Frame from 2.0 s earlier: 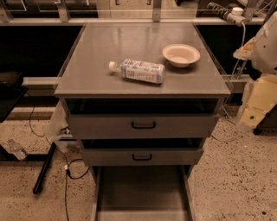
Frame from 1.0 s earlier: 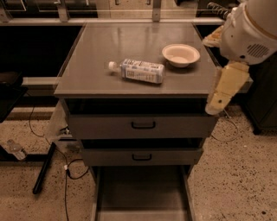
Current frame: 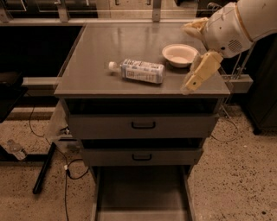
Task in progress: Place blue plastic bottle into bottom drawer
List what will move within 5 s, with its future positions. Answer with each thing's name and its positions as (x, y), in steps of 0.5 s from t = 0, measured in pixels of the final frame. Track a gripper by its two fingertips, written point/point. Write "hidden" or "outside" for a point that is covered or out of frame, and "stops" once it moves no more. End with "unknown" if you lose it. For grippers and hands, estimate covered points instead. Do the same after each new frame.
robot gripper with yellow fingers: (185, 92)/(182, 28) (180, 94)/(178, 31) (175, 96)/(174, 35) (169, 99)/(173, 46) (164, 98)/(171, 50) (156, 89)/(164, 45) (151, 84)/(158, 44) (150, 85)/(155, 48) (148, 86)/(152, 53) (146, 84)/(149, 57) (145, 79)/(147, 62)

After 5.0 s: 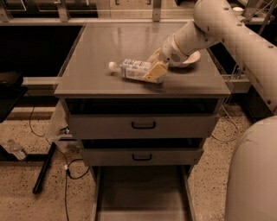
clear plastic bottle with blue-white label: (139, 71) (138, 71) (138, 71) (138, 73) (143, 75) (152, 85) (165, 106) (167, 126) (164, 138) (161, 151) (161, 163)
robot gripper with yellow fingers: (145, 79)/(147, 62) (145, 79)/(147, 62) (145, 79)/(147, 62) (145, 80)/(147, 63) (151, 85)/(153, 64) (161, 97)/(164, 73) (175, 122)/(179, 96) (174, 141)/(179, 118) (171, 154)/(176, 131) (168, 166)/(172, 144) (166, 178)/(171, 157)

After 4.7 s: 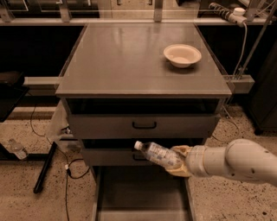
clear plastic bottle with blue-white label: (161, 155) (161, 167) (161, 180) (160, 181) (155, 185) (153, 188) (151, 192) (151, 194) stops
robot gripper with yellow fingers: (167, 170)/(171, 149) (166, 181)/(171, 162) (166, 193)/(170, 174) (164, 194)/(168, 176) (160, 196)/(164, 179) (158, 199)/(161, 183) (156, 202)/(159, 186) (156, 203)/(159, 188) (156, 203)/(159, 188) (156, 203)/(159, 188) (158, 209)/(161, 184)

